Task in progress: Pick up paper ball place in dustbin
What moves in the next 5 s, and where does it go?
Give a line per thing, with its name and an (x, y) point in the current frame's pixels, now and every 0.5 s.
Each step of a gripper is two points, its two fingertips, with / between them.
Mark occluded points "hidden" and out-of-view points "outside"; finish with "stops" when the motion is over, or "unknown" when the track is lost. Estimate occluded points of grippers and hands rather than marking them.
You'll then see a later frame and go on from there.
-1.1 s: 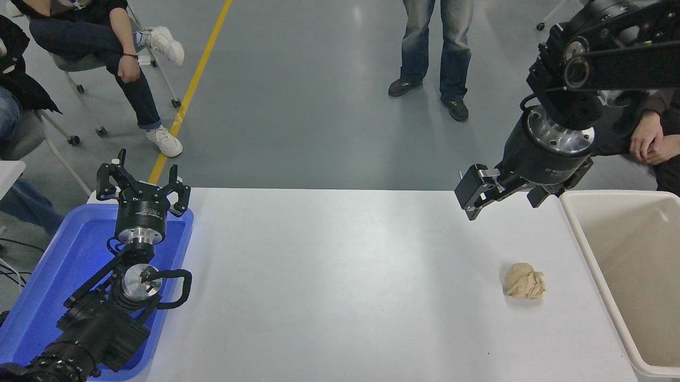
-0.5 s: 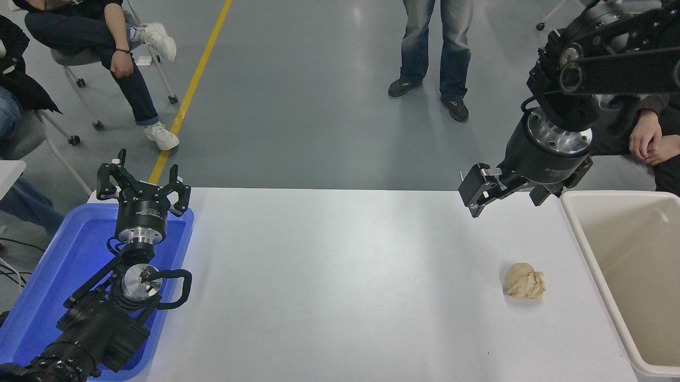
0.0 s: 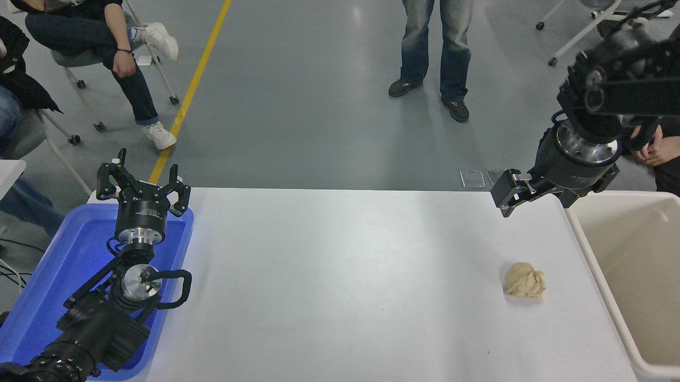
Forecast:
crumpled beige paper ball: (525, 281) (525, 281) (525, 281) (525, 282) (527, 284) (548, 254) (600, 206) (645, 182) (668, 184) hidden (666, 277)
robot's right gripper: (505, 213)/(561, 205) (529, 235)/(579, 231) (525, 265)/(571, 266) (511, 280)/(550, 283) (529, 283)/(529, 283) (540, 259)/(540, 259) (606, 195)/(606, 195) (634, 171)/(634, 171) outside outside (675, 277)/(678, 278)

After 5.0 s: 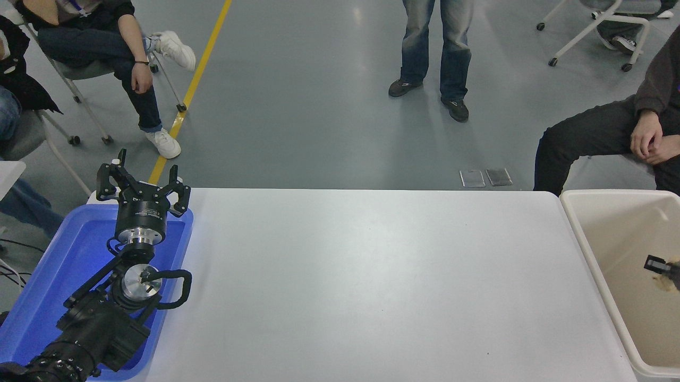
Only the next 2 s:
crumpled beige paper ball: (666, 277) (628, 286) hidden hidden hidden
robot's right gripper: (673, 277)/(678, 279) (627, 274)/(675, 298) (581, 223)/(609, 256) (540, 135)/(519, 173) (518, 134)/(477, 158)

